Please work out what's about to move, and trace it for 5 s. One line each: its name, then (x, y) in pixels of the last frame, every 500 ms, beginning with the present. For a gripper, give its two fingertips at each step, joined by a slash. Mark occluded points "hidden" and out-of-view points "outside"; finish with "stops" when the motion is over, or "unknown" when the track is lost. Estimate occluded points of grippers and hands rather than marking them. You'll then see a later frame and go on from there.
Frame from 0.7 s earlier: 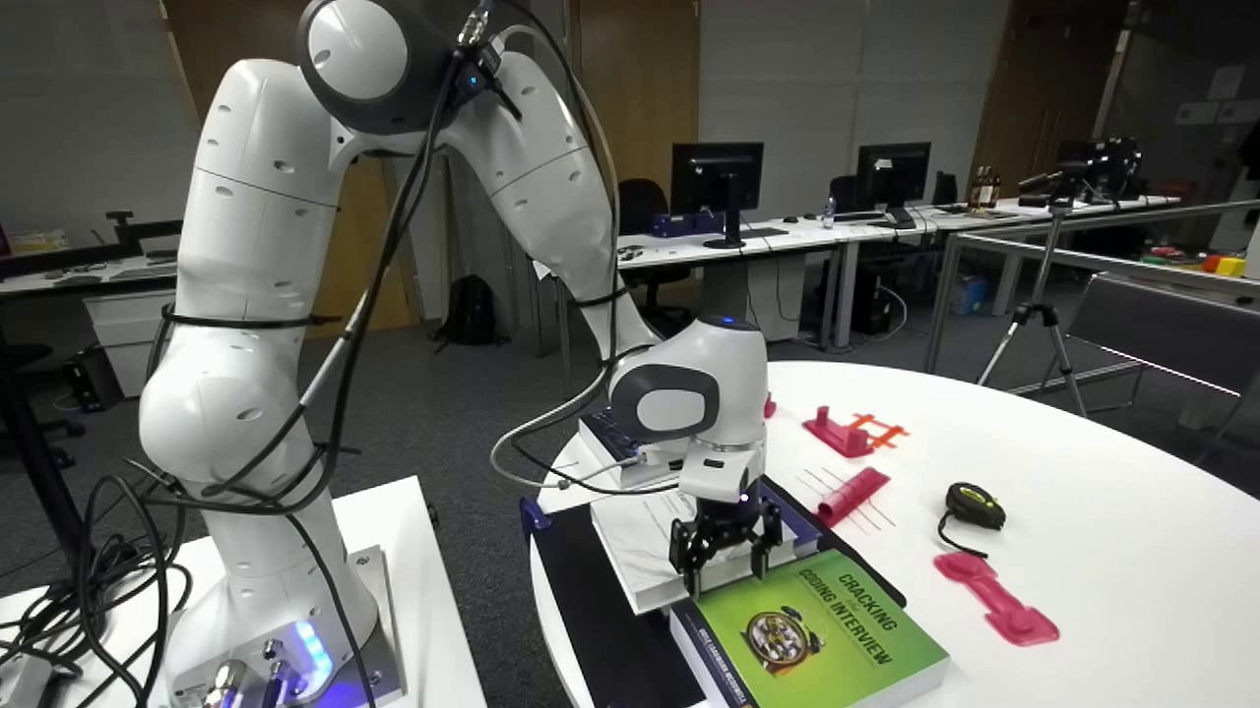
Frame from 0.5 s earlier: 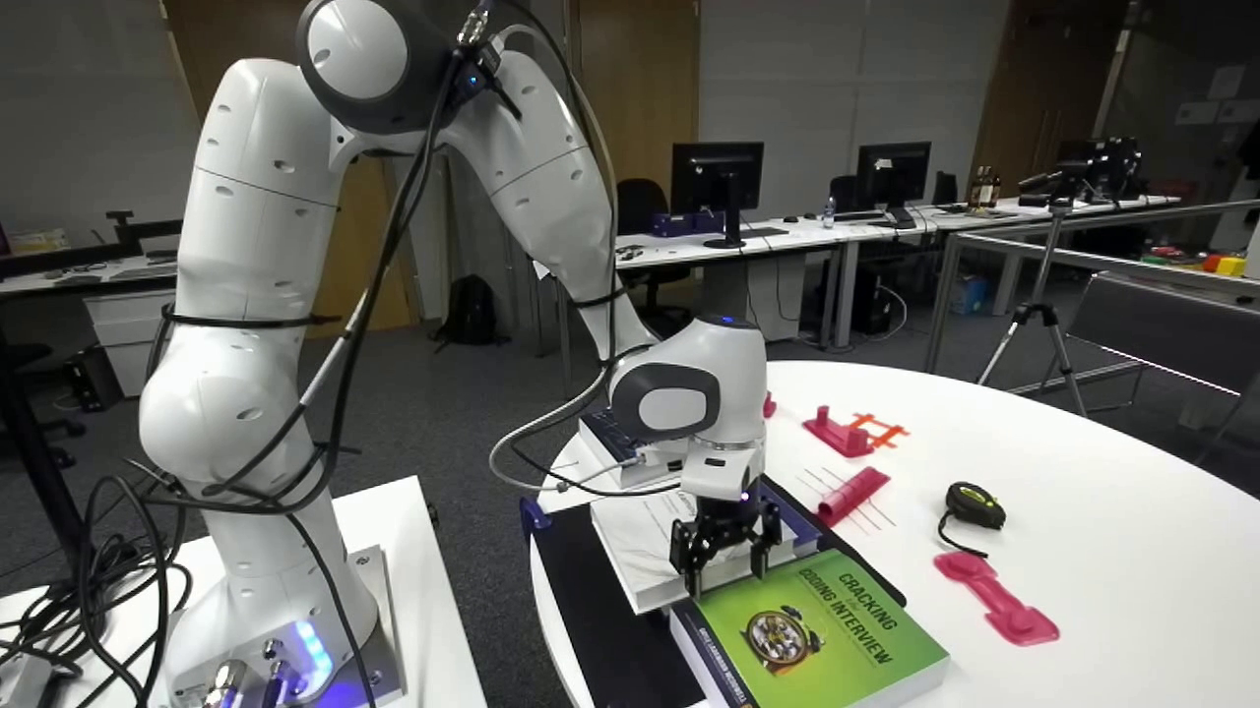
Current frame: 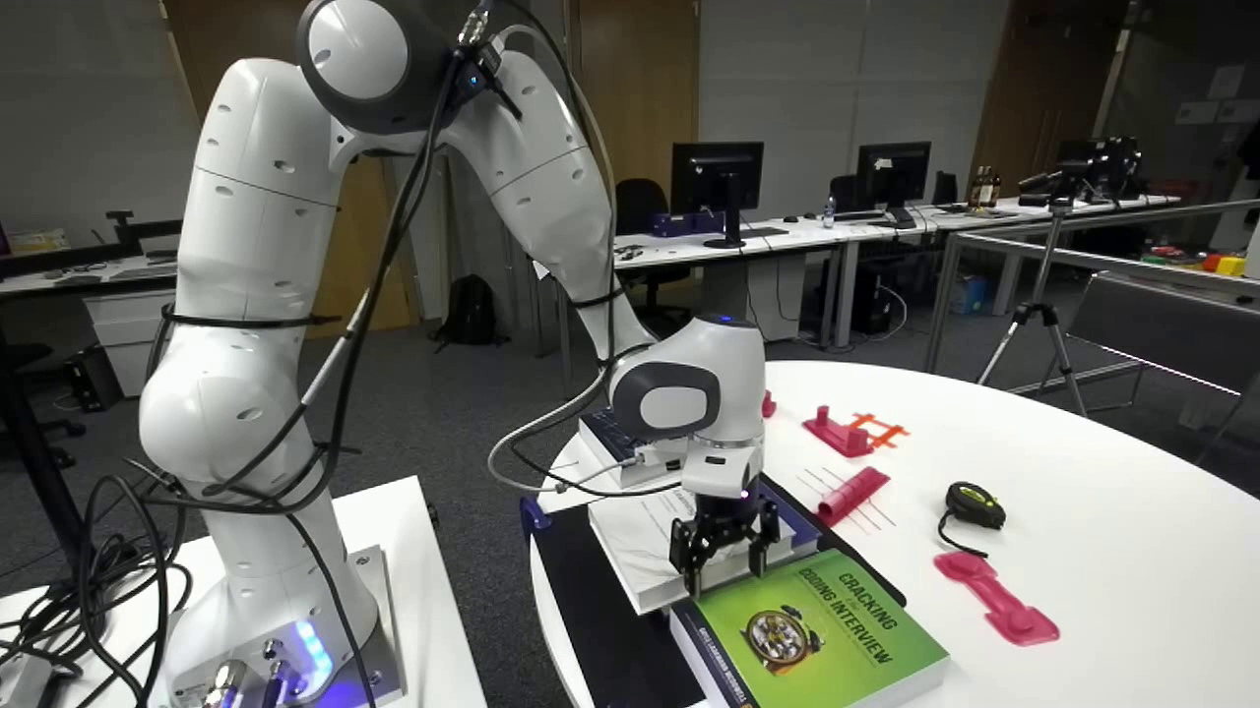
gripper: (698, 595)/(755, 574) (697, 589)/(751, 568) (732, 568)/(790, 541) (733, 594)/(780, 553) (691, 595)/(714, 548) (634, 597)/(634, 554) (611, 605)/(589, 567) (611, 605)/(588, 567) (618, 589)/(595, 547) (614, 574)/(582, 533) (607, 572)/(571, 537)

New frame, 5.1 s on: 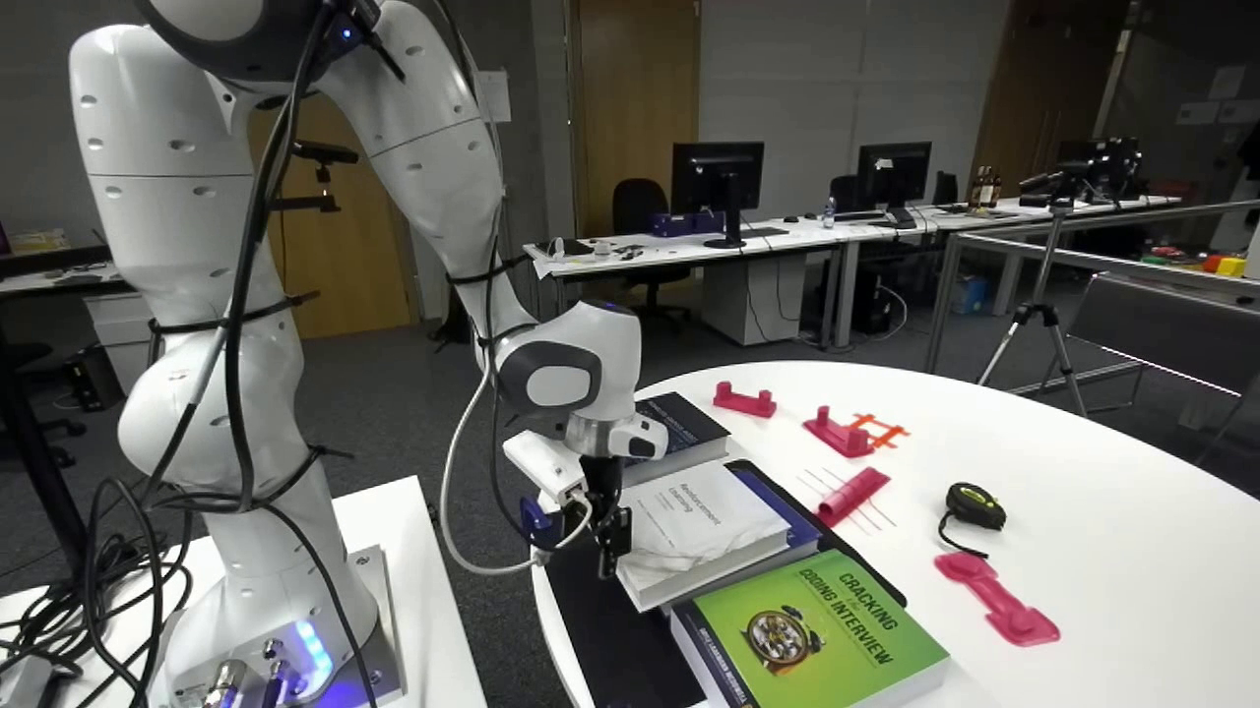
gripper: (607, 574)/(572, 539) (622, 585)/(586, 551) (628, 590)/(593, 555) (626, 582)/(596, 546) (628, 575)/(601, 538) (624, 563)/(602, 525) (633, 570)/(605, 535) (647, 582)/(612, 549) (645, 526)/(614, 493) (642, 451)/(609, 416) (646, 426)/(601, 400)

